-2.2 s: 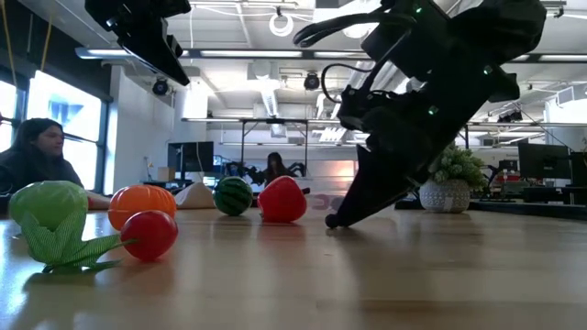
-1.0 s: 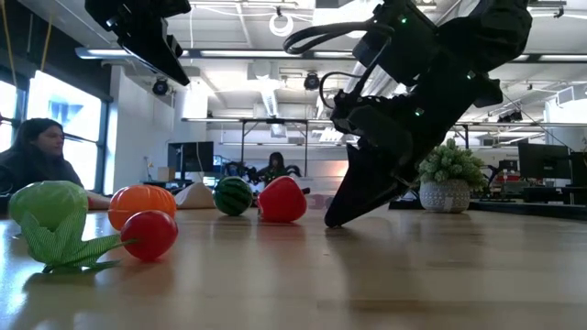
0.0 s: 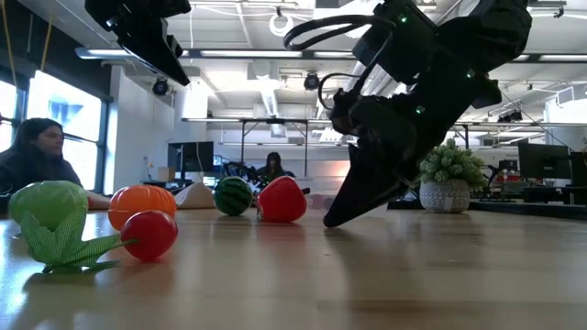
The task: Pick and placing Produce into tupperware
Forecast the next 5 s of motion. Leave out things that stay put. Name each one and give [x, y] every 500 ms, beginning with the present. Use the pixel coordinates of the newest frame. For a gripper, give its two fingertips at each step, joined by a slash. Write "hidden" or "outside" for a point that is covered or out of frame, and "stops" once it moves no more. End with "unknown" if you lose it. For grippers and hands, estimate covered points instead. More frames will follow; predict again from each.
robot's right gripper: [330, 220]/[332, 222] [288, 102]/[289, 106] [318, 85]/[320, 87] [352, 155]/[354, 156] [360, 183]/[362, 184] [359, 184]/[360, 185] [359, 184]/[361, 186] [350, 176]/[353, 178] [367, 67]/[369, 71] [450, 73]/[450, 80] [443, 86]/[443, 93]

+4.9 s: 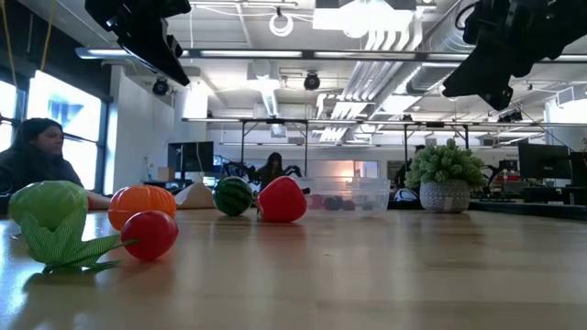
small dark blueberry: [367, 206] [367, 206] [367, 206] [367, 206] [367, 206] [367, 206] [367, 206] [367, 206] [367, 206] [383, 206] [376, 207]
clear plastic tupperware: [341, 197] [341, 197] [341, 197] [341, 197] [341, 197] [341, 197] [341, 197] [341, 197] [341, 197] [354, 198] [354, 198]
red raspberry: [316, 202] [316, 202] [316, 202] [316, 202] [316, 202] [316, 202] [316, 202] [316, 202] [316, 202] [329, 203] [325, 203]
dark blackberry: [333, 204] [333, 204] [333, 204] [333, 204] [333, 204] [333, 204] [333, 204] [333, 204] [333, 204] [355, 204] [360, 204]
purple grape: [349, 205] [349, 205] [349, 205] [349, 205] [349, 205] [349, 205] [349, 205] [349, 205] [349, 205] [336, 207] [337, 207]
robot's left gripper: [188, 85]/[186, 83] [197, 78]/[195, 76] [199, 77]/[197, 75] [227, 46]/[227, 41] [232, 40]/[233, 35] [250, 99]/[252, 96] [260, 164]/[263, 162] [275, 168]/[278, 167] [274, 180]/[277, 179] [277, 188]/[280, 187] [282, 181]/[284, 180]

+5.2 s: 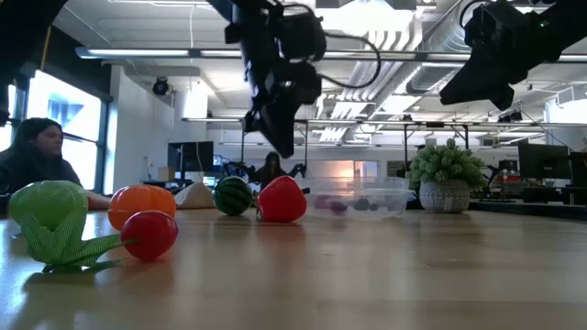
robot's left gripper: [287, 157]/[289, 155] [272, 90]/[272, 87] [250, 100]/[250, 97] [254, 142]/[252, 136] [273, 157]/[274, 152] [278, 182]/[279, 179] [286, 190]/[287, 189] [292, 188]/[291, 186] [288, 205]/[288, 205] [286, 210]/[284, 211] [284, 210]/[282, 212]
robot's right gripper: [440, 97]/[441, 102] [443, 101]/[444, 106] [445, 101]/[445, 106] [448, 104]/[448, 109] [449, 107]/[449, 112] [451, 110]/[451, 115] stops

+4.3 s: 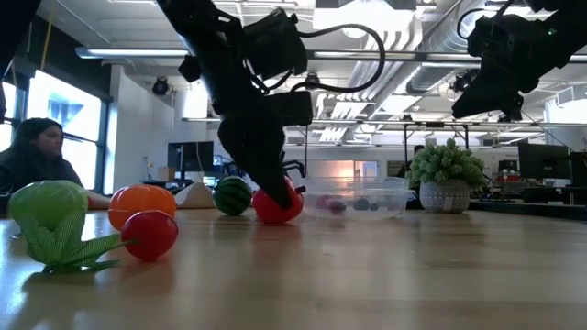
red bell pepper: [278, 201] [278, 200] [279, 200] [279, 201] [293, 180] [311, 153] [351, 96] [352, 134] [355, 179] [365, 188] [372, 193]
robot's left gripper: [288, 209]/[287, 210] [284, 210]/[282, 213] [286, 209]/[285, 211] [289, 207]/[288, 209] [289, 207]/[288, 209] [306, 186]/[308, 184] [361, 87]/[369, 76] [359, 143]/[368, 138] [355, 179]/[364, 178] [355, 179]/[364, 178] [344, 170]/[354, 168]

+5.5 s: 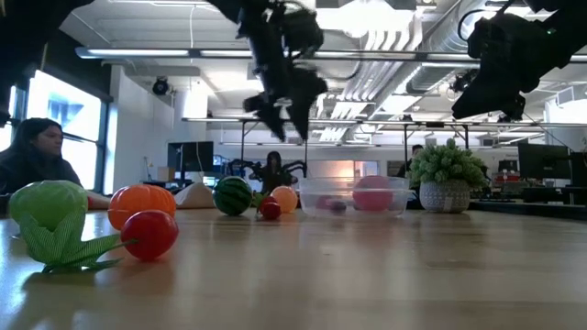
pale orange peach: [283, 200] [283, 200] [283, 200] [283, 200] [283, 200] [283, 200] [289, 200] [295, 200] [307, 199] [318, 199] [326, 198]
robot's left gripper: [283, 142]/[304, 141] [265, 160]/[292, 151] [264, 163]/[294, 157] [279, 168]/[309, 160] [296, 165]/[325, 153] [283, 180]/[313, 173] [277, 188]/[307, 183] [274, 188]/[304, 183] [287, 194]/[316, 187] [294, 198]/[322, 190] [302, 201]/[330, 192]

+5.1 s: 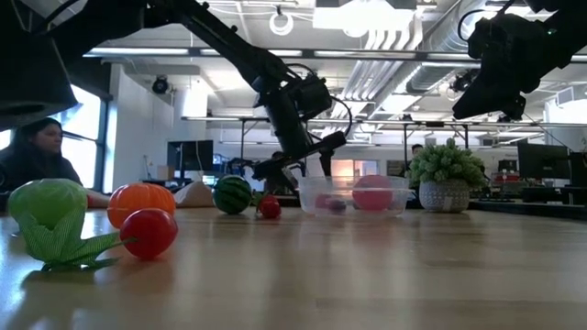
robot's left gripper: [304, 200]/[331, 191] [303, 200]/[331, 190] [305, 193]/[332, 182] [310, 195]/[336, 183] [316, 194]/[343, 185] [314, 199]/[341, 190] [317, 198]/[343, 189] [313, 198]/[340, 190] stops

